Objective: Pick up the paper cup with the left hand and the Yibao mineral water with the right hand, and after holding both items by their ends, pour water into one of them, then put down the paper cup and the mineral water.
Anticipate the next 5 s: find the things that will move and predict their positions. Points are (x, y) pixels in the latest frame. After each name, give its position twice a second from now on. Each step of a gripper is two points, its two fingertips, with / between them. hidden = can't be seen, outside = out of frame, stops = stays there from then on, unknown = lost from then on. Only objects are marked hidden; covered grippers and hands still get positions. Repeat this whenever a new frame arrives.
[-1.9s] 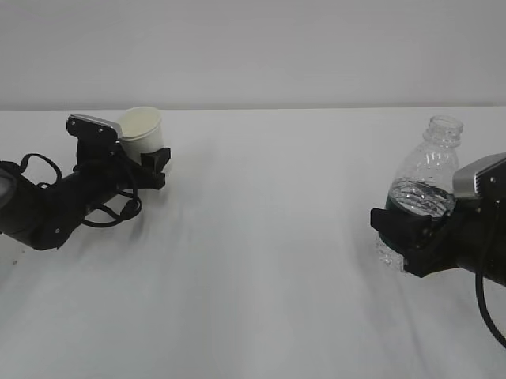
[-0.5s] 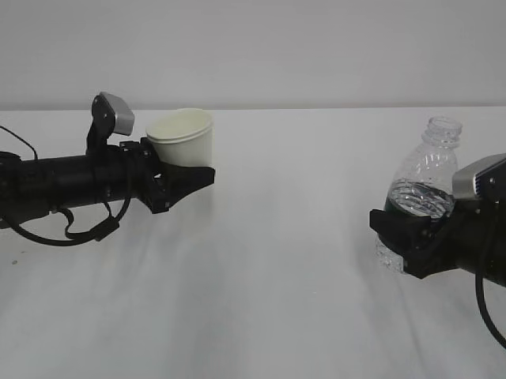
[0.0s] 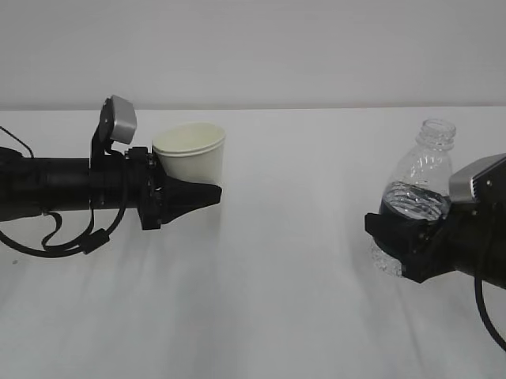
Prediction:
white paper cup: (192, 162) (238, 181) (280, 203) (303, 220) (304, 222) (304, 217) (303, 214) (302, 202) (300, 205) stops
clear plastic water bottle: (413, 202) (402, 188) (393, 175) (384, 157) (372, 132) (357, 128) (345, 121) stops
robot's left gripper: (207, 173)/(215, 191) (252, 184)/(260, 207) (295, 212)/(303, 239) (319, 229)/(325, 260) (316, 231)/(323, 261) (315, 226)/(324, 255) (315, 223)/(324, 252) (314, 210)/(325, 238) (310, 212)/(321, 240) stops
robot's right gripper: (370, 222)/(394, 207) (363, 210)/(386, 194) (354, 201)/(376, 182) (348, 187)/(367, 164) (338, 161)/(356, 136) (326, 159)/(341, 130) (316, 150)/(329, 118) (315, 150)/(326, 115) (317, 151)/(325, 114) (319, 150)/(325, 112) (322, 145)/(327, 107)

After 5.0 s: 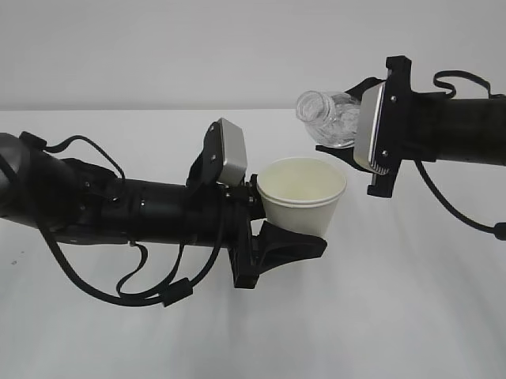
white paper cup: (300, 208) (300, 208) (300, 208) (300, 211) (300, 215) (298, 222) (297, 217) (299, 216) (299, 218) stops
robot's left gripper: (308, 212)/(318, 241) (308, 212)/(318, 241) (308, 212)/(318, 241) (308, 212)/(318, 241) (309, 218)/(318, 248) (304, 226)/(313, 257) (301, 222)/(312, 251) (304, 220)/(315, 249) (306, 220)/(316, 250) (309, 224)/(318, 255) (307, 225)/(316, 256)
robot's right gripper: (322, 145)/(327, 107) (324, 145)/(327, 106) (325, 145)/(326, 106) (326, 145)/(325, 106) (327, 141)/(326, 103) (325, 139)/(324, 100) (326, 133)/(325, 95) (327, 130)/(326, 92) (329, 127)/(327, 89) (330, 123)/(329, 86) (331, 123)/(329, 86)

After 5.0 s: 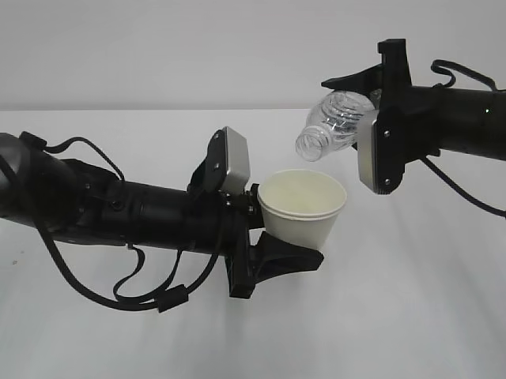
white paper cup: (300, 220) (299, 217) (297, 213) (296, 209) (296, 208) (297, 212) stops
robot's left gripper: (307, 225)/(316, 255) (304, 220)/(314, 249) (303, 218)/(314, 246) (303, 214)/(314, 241) (302, 213)/(314, 241) (303, 215)/(314, 243) (303, 219)/(314, 248) stops

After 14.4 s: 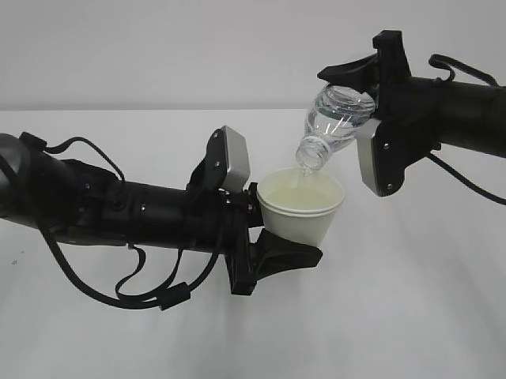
white paper cup: (299, 218) (299, 218) (299, 218) (299, 218) (299, 217) (297, 212) (295, 207) stops
clear plastic water bottle: (347, 109) (347, 106) (347, 104) (347, 101) (347, 107) (350, 103) (355, 88) (360, 77) (363, 72) (364, 69) (364, 67)
robot's left gripper: (305, 222)/(314, 251) (305, 222)/(314, 251) (305, 222)/(314, 251) (305, 222)/(314, 251) (305, 222)/(314, 251) (302, 218)/(313, 246) (300, 210)/(312, 236) stops
robot's right gripper: (331, 109)/(325, 76) (331, 108)/(325, 76) (329, 105)/(324, 72) (329, 103)/(326, 69) (329, 113)/(327, 79) (328, 109)/(328, 74) (331, 97)/(337, 59) (333, 86)/(345, 48) (334, 83)/(349, 46) stops

